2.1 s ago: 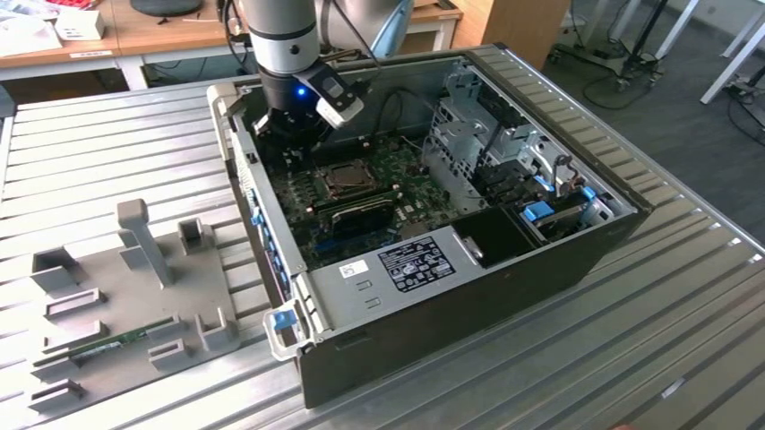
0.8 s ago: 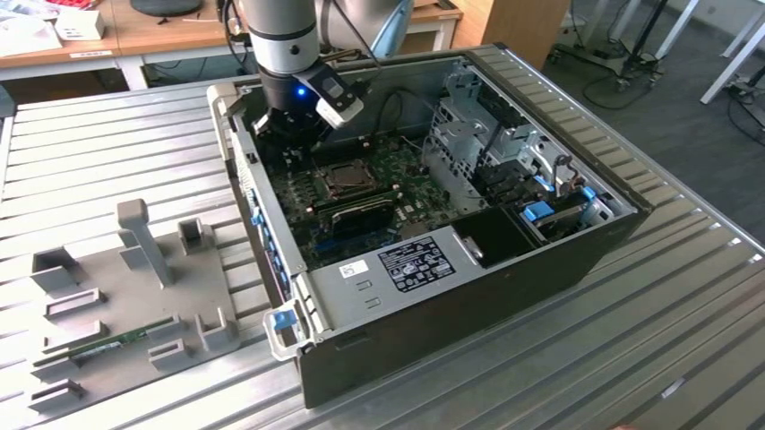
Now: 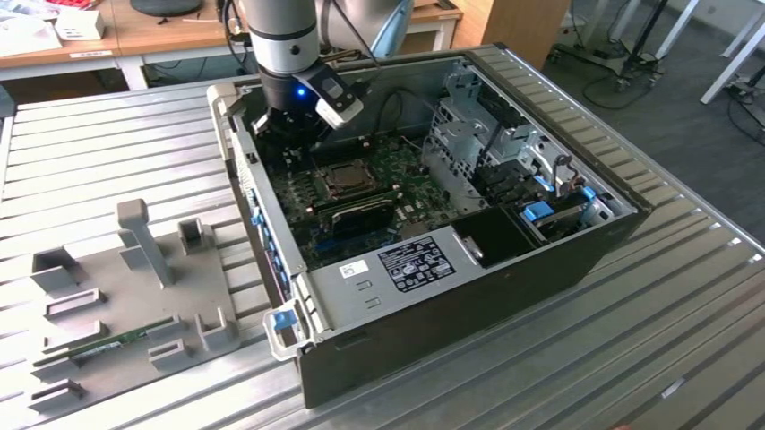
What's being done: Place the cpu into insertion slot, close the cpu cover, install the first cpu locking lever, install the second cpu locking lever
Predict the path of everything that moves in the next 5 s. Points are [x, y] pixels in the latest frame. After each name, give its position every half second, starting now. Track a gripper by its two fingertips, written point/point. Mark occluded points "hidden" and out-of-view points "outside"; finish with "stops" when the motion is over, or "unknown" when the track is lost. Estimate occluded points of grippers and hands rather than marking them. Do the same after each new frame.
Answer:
metal cpu locking lever: [311, 161] [311, 161] [312, 159] [312, 159] [313, 158] [315, 157] [319, 156] [322, 155] [326, 155] [329, 155] [332, 155]
gripper: [308, 162]/[308, 162] [308, 161]/[307, 161] [307, 158]/[306, 158] [306, 156]/[306, 157] [304, 151]/[304, 152] [307, 151]/[307, 151] [316, 149]/[315, 149] [323, 148]/[323, 148] stops

